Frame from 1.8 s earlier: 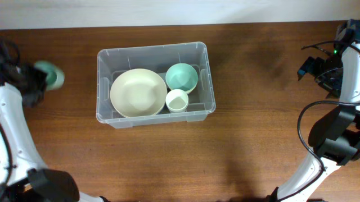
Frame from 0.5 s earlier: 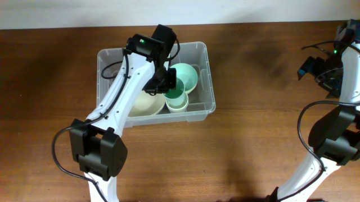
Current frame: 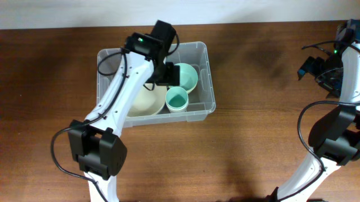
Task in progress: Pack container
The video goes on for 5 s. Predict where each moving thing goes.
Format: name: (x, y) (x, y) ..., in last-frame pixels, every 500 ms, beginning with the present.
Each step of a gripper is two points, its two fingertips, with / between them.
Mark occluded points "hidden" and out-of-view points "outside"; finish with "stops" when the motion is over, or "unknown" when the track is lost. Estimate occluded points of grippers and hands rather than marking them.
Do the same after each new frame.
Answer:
robot's left gripper: (145, 83)/(173, 82) (27, 84)/(56, 59) (12, 101)/(36, 72) (21, 98)/(44, 69) stops
robot's right gripper: (300, 80)/(324, 96) (300, 80)/(324, 96) (300, 80)/(324, 96) (300, 80)/(324, 96) (285, 68)/(313, 82) (277, 55)/(311, 65) (266, 109)/(299, 107) (260, 118)/(293, 114) (256, 120)/(287, 118) (255, 122)/(284, 120) (253, 123)/(282, 122)

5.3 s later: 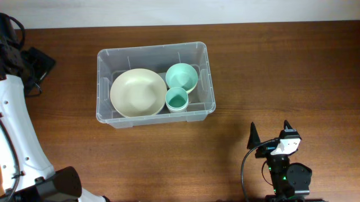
robot's left gripper: (23, 98)/(46, 69) (23, 98)/(46, 69) (23, 98)/(46, 69) (23, 98)/(46, 69) (5, 99)/(28, 65) (45, 91)/(77, 79) (79, 108)/(115, 111) (82, 121)/(116, 122) (87, 128)/(118, 128) stops

